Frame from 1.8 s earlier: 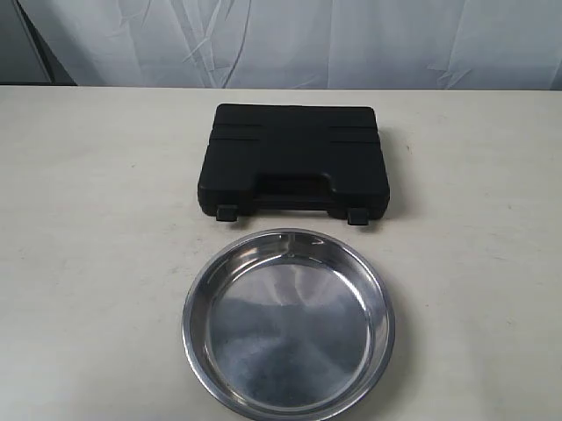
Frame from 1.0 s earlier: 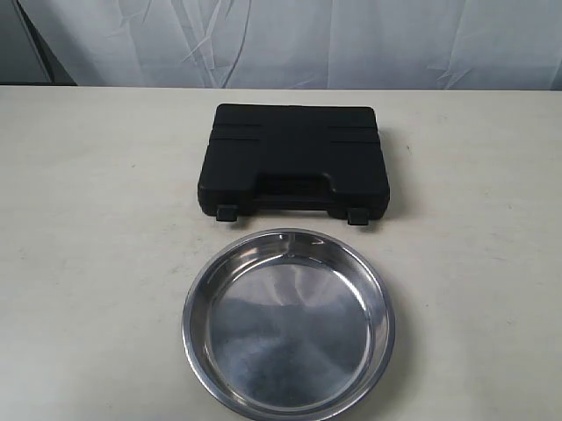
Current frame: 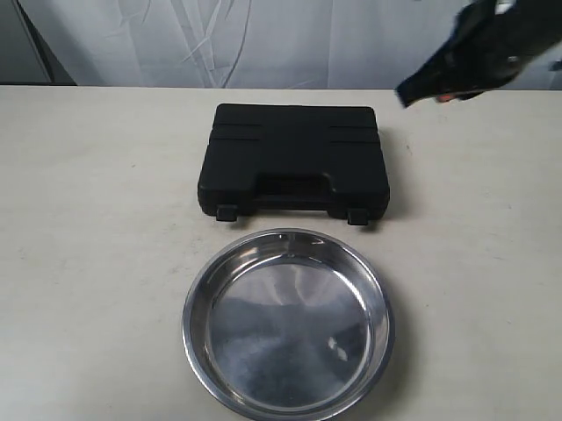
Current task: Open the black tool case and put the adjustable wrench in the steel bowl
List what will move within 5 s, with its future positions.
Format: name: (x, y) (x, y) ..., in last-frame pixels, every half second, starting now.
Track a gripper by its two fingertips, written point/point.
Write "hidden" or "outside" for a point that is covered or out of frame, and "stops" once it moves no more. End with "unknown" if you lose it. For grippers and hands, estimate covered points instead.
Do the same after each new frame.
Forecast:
black tool case: (294, 162) (294, 162) (294, 162) (296, 166) (311, 173) (312, 171) (314, 172) stops
robot's right gripper: (439, 79)/(439, 79) (290, 188)/(306, 164) (285, 217)/(298, 193) (286, 212)/(293, 198) (282, 217)/(288, 208) (277, 202)/(283, 192) (273, 207)/(280, 199) (278, 202)/(285, 193) stops

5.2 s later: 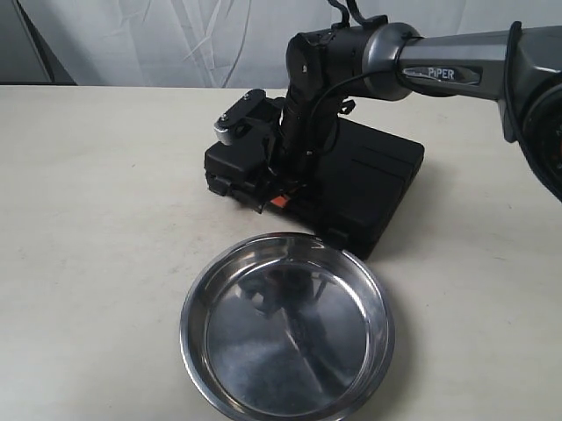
black tool case: (317, 174) (318, 175) (318, 175) (317, 171) (316, 166) (324, 172) (343, 170) (393, 153) (418, 145) (435, 142) (443, 142)
round steel bowl: (287, 329) (287, 329) (287, 329) (287, 329) (287, 329) (284, 330) (283, 330) (278, 334) stops
black-handled adjustable wrench: hidden hidden hidden hidden hidden hidden hidden (371, 170) (375, 169) (388, 166) (393, 166)
robot's right gripper: (275, 202)/(285, 190) (272, 198)/(284, 185) (279, 215)/(287, 206) (277, 203)/(284, 195) (274, 188)/(282, 180) (283, 193)/(291, 185) (301, 120)/(310, 109) (399, 36)/(408, 28) (459, 18)/(470, 10) (484, 14)/(497, 5) (490, 14)/(504, 6)

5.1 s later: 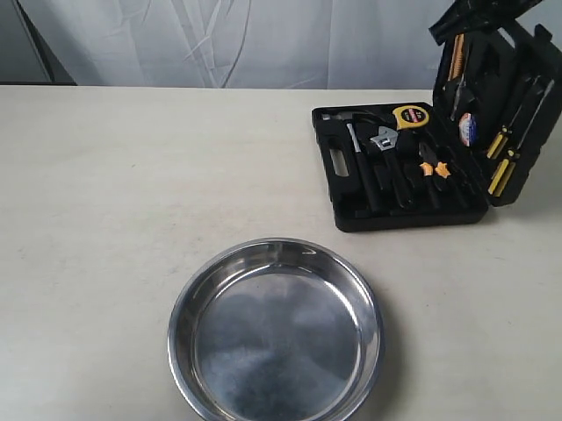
black tool case: (444, 142) (450, 157) (452, 163) (452, 163) (452, 163) (452, 163) (452, 163) (450, 165) stops
black-handled adjustable wrench: (393, 166) (393, 166) (393, 166) (393, 166) (393, 166) (393, 166) (393, 166) (390, 163) (372, 178) (307, 276) (293, 309)
robot's right gripper: (491, 13)/outside (477, 19)/(490, 12) (383, 130)/(416, 121) (362, 150)/(366, 149) (430, 112)/(430, 112) (394, 138)/(411, 137) (382, 163)/(397, 162) (383, 154)/(399, 152) (339, 150)/(355, 147) (266, 260)/(284, 250) (262, 314)/(278, 302)

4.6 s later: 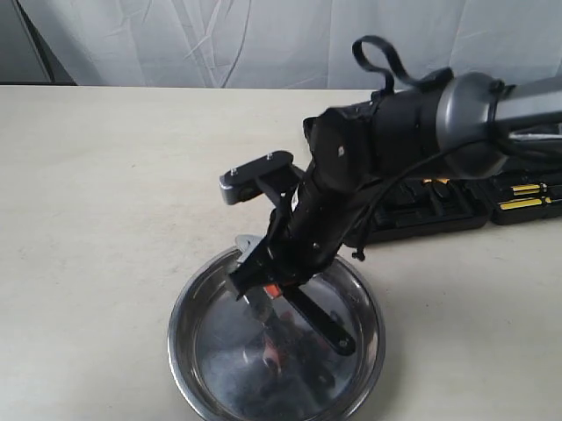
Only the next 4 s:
black-handled adjustable wrench: (294, 296) (293, 313) (291, 330) (291, 337) stops
robot's right gripper: (267, 284)/(284, 274) (263, 317)/(280, 305) (272, 296)/(273, 295) (352, 263)/(353, 263) (447, 197)/(447, 196) outside outside stops

